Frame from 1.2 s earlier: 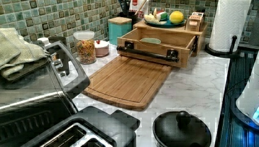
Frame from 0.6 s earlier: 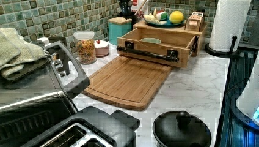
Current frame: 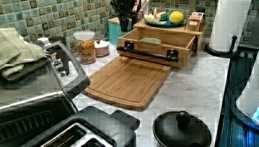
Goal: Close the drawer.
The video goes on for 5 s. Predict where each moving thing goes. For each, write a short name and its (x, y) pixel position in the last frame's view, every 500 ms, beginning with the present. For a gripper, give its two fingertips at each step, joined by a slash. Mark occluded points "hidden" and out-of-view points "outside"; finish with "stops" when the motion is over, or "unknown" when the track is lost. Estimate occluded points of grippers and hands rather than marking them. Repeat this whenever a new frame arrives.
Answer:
wooden drawer with black handle: (157, 46) (157, 46) (157, 46) (157, 46) (157, 46) (157, 46) (158, 45) (161, 43) (164, 40) (166, 39) (167, 38)
black robot gripper: (123, 32)/(126, 32) (126, 48)/(129, 47) (125, 52)/(128, 52) (124, 57)/(127, 57) (129, 66)/(133, 66) (134, 69)/(138, 68) (139, 64)/(142, 63) (145, 57)/(148, 57) (150, 52)/(153, 52) (152, 50)/(155, 50) (153, 50)/(156, 50)

